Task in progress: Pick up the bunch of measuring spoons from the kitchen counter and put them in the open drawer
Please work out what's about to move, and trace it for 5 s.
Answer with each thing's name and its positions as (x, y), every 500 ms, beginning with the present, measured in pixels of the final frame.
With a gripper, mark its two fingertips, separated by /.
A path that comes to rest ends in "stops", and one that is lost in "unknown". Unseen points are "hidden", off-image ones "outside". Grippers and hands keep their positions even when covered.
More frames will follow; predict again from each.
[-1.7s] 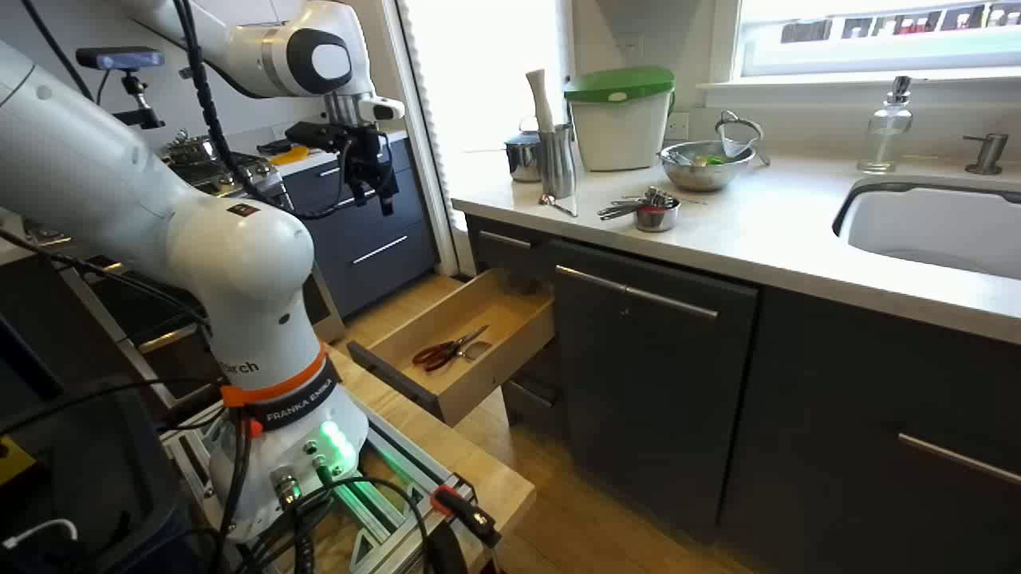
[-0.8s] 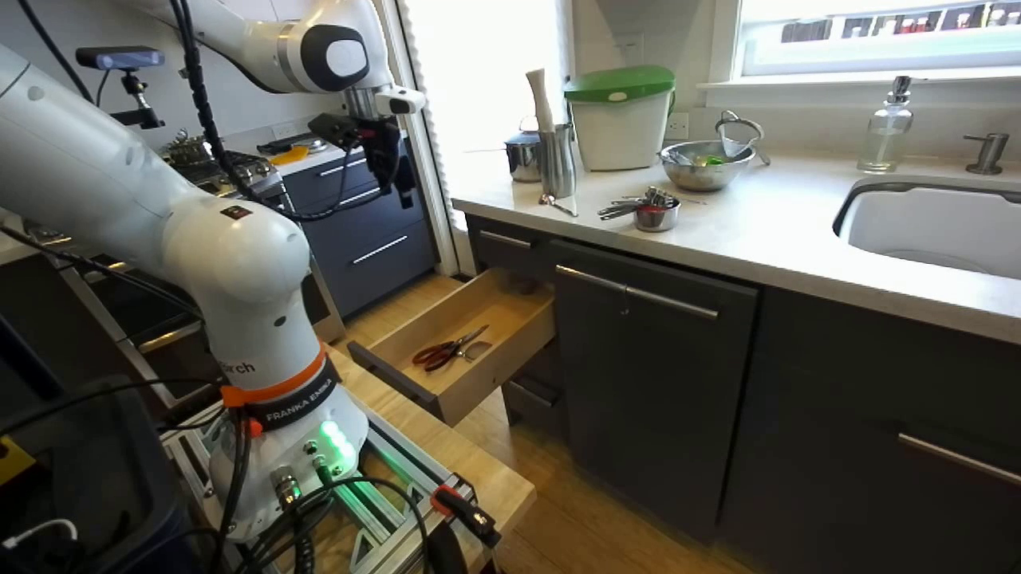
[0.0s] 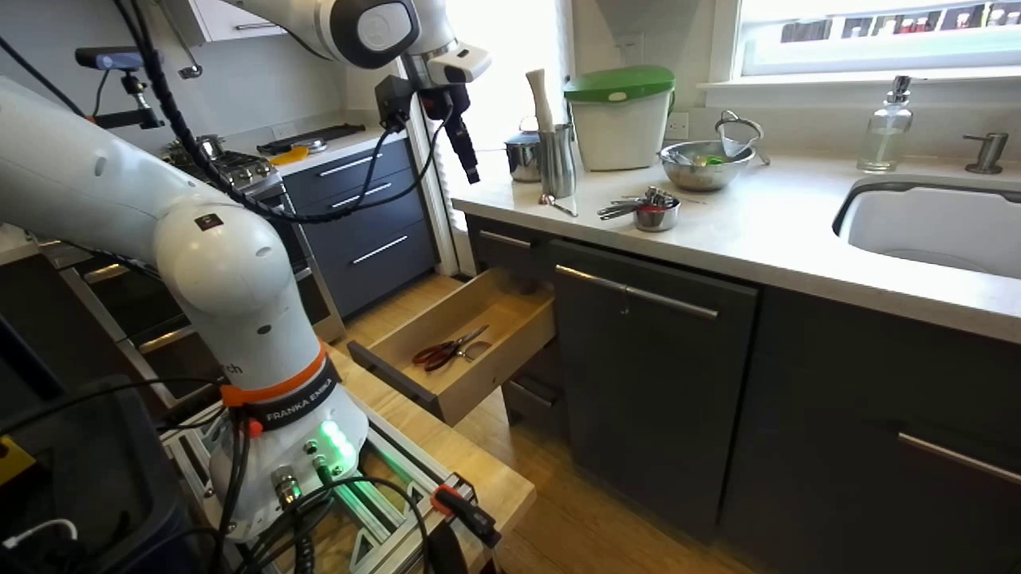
gripper: (476, 183)/(465, 161) (502, 190)/(505, 163) (547, 184)/(561, 152) (549, 194)/(560, 162) (587, 193)/(586, 159) (604, 207)/(603, 177) (675, 199)/(680, 165) (678, 198)/(678, 166) (672, 204)/(673, 174) (659, 216)/(664, 190) (659, 222)/(665, 196)

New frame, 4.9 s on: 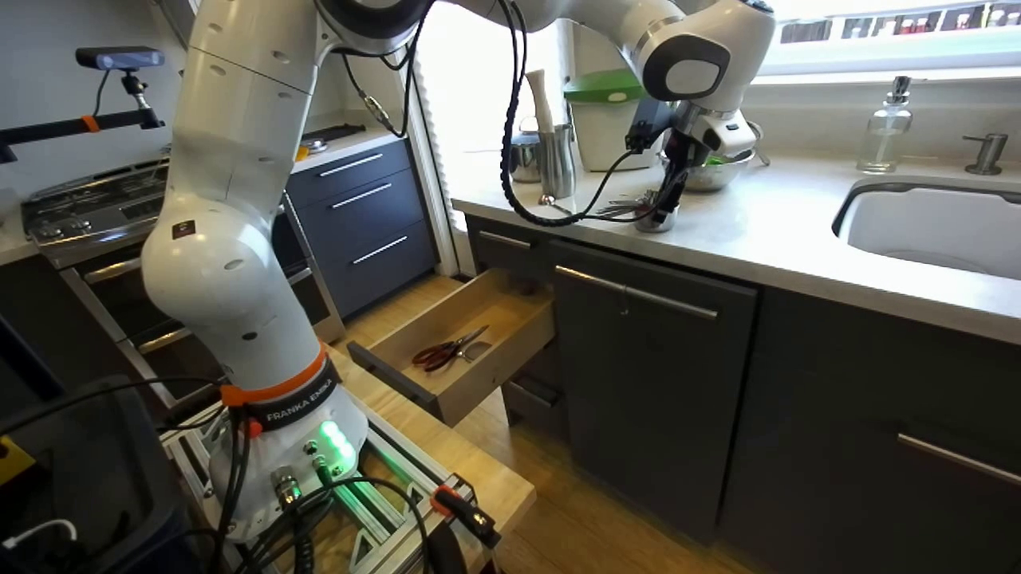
bunch of metal measuring cups and spoons: (646, 210) (647, 210) (648, 210) (648, 210) (648, 210) (649, 210) (651, 203) (628, 171) (552, 159) (500, 163) (476, 171)
gripper: (658, 222)/(663, 196) (664, 214)/(670, 187) (652, 201)/(658, 176) (645, 218)/(655, 192) (644, 224)/(654, 199) (651, 229)/(656, 218) (657, 225)/(659, 221) (636, 193)/(636, 188) (565, 173)/(564, 168) (504, 179)/(505, 176) (447, 201)/(451, 200)

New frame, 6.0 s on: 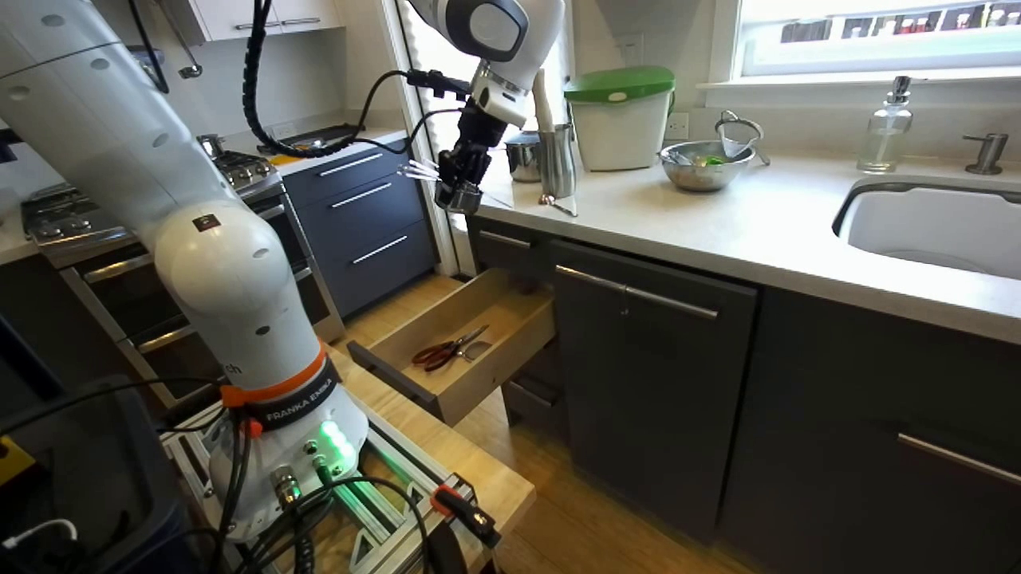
bunch of metal measuring cups and spoons: (448, 188) (444, 217) (439, 247) (440, 260) (441, 270) (441, 287) (444, 298) (465, 316) (487, 318) (493, 314) (496, 322)
gripper: (445, 204)/(450, 203) (449, 219)/(454, 218) (431, 263)/(437, 262) (432, 268)/(438, 267) (440, 279)/(445, 277) (439, 296)/(442, 293) (438, 307)/(442, 303) (463, 333)/(467, 329) (487, 329)/(490, 325) (495, 323)/(497, 319) (497, 330)/(500, 325)

